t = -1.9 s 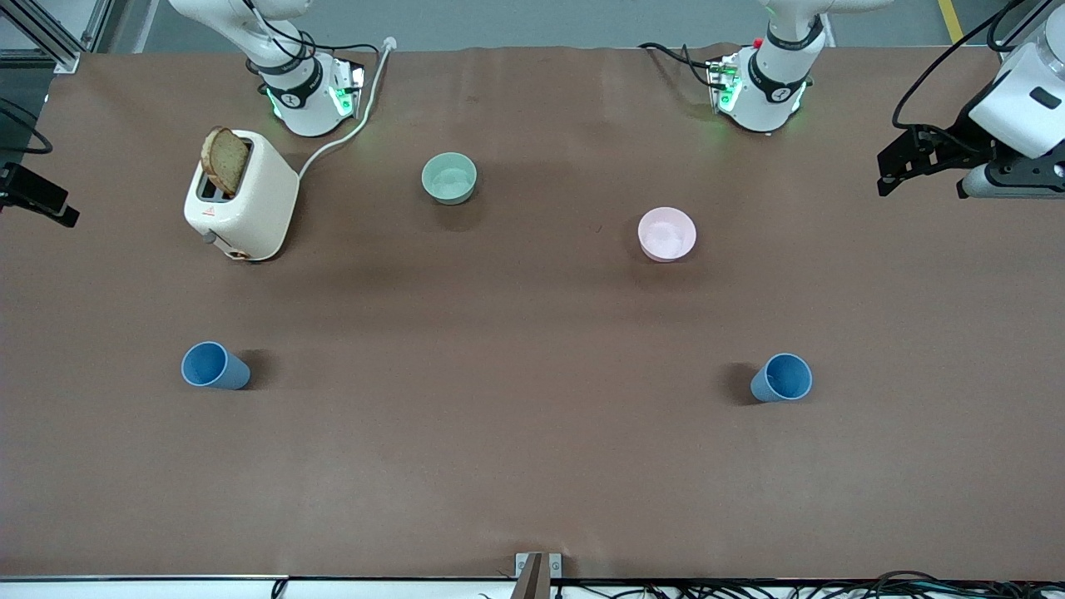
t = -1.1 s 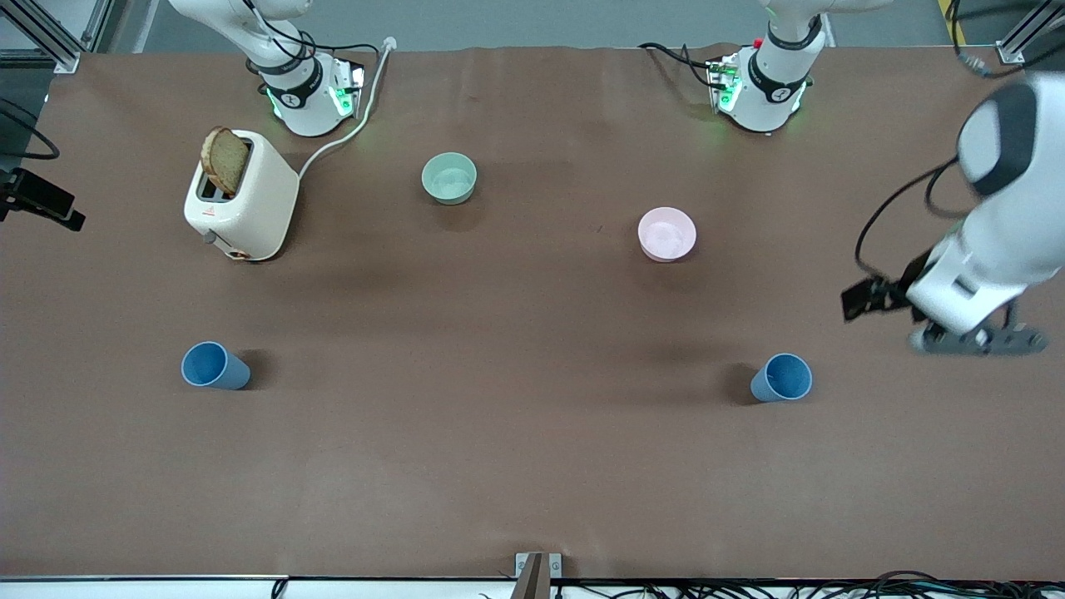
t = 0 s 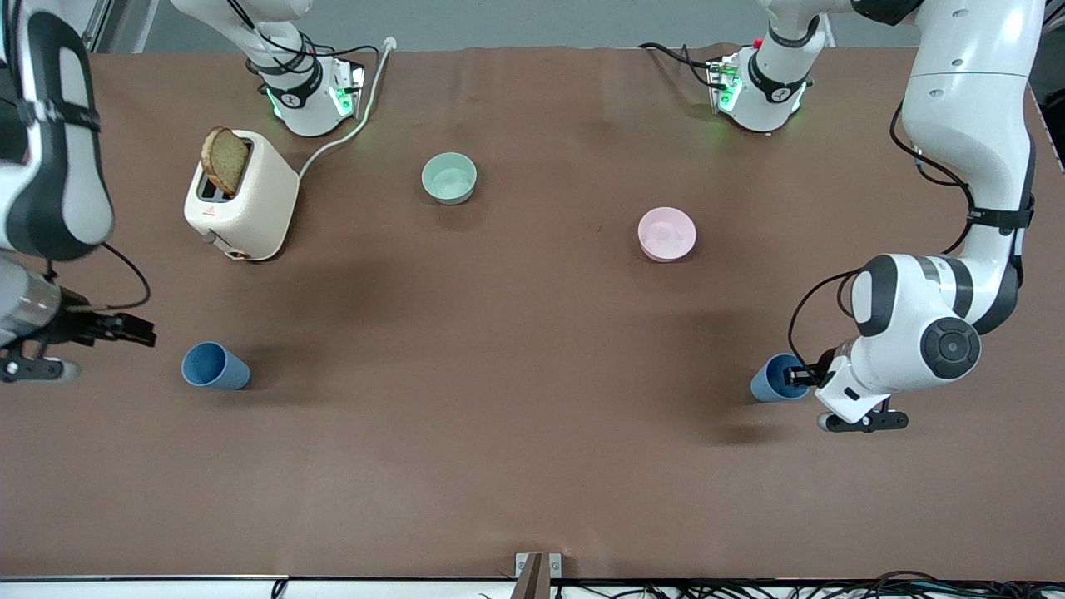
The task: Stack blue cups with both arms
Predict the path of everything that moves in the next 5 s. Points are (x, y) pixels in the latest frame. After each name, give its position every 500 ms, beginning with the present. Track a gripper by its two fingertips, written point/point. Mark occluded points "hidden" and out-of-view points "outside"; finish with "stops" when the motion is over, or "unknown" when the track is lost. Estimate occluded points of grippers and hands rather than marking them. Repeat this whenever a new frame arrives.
blue cup: (780, 378) (730, 365) (670, 348) (584, 321) (538, 307) stops
blue cup: (215, 366) (215, 366) (215, 366) (215, 366) (245, 364) (309, 360) (390, 339) (493, 296) (542, 280) stops
robot's left gripper: (789, 379)/(814, 378) (795, 383)/(798, 382) (663, 331)/(666, 331) (558, 298)/(561, 297) (548, 304)/(559, 301) (622, 320)/(672, 305) (801, 255)/(873, 243) (889, 214)/(962, 209) (898, 188)/(969, 188) stops
robot's right gripper: (95, 341)/(151, 342) (142, 366)/(192, 365) (157, 368)/(204, 367) (178, 368)/(204, 367) (185, 371)/(188, 371) (204, 380)/(207, 380) (389, 332)/(392, 333) (502, 274)/(505, 274) (518, 285)/(521, 285) stops

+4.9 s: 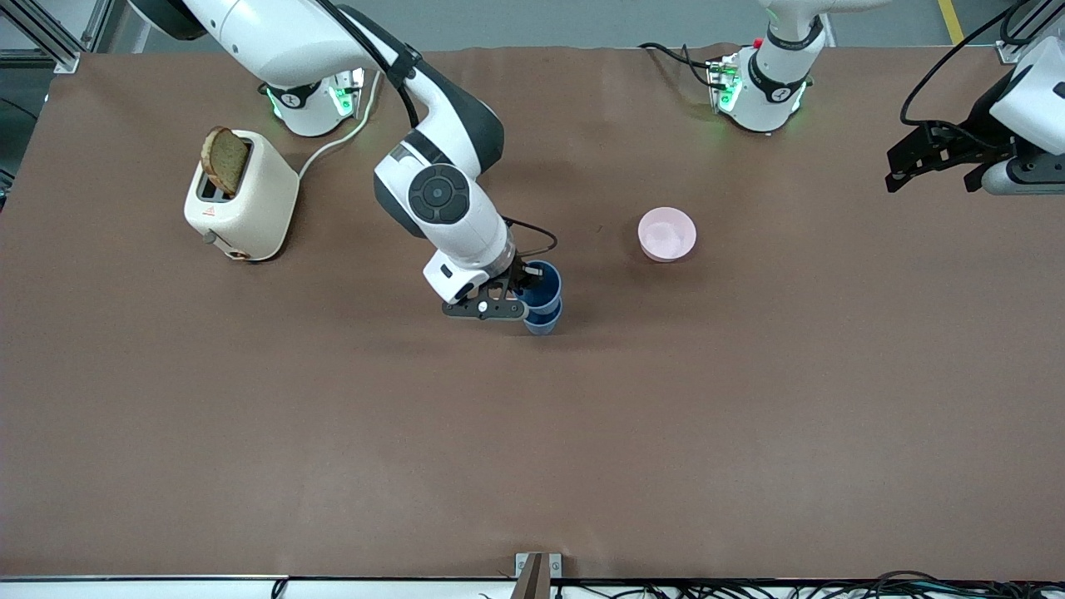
robot's right gripper: (514, 290)/(517, 290) (511, 293)/(514, 293) (517, 291)/(519, 291) (518, 296)/(520, 296) (513, 301)/(516, 301) (513, 301)/(516, 301) (514, 300)/(519, 300) (475, 317)/(506, 318) (222, 325)/(281, 343) (72, 271)/(140, 287) outside/(68, 217)

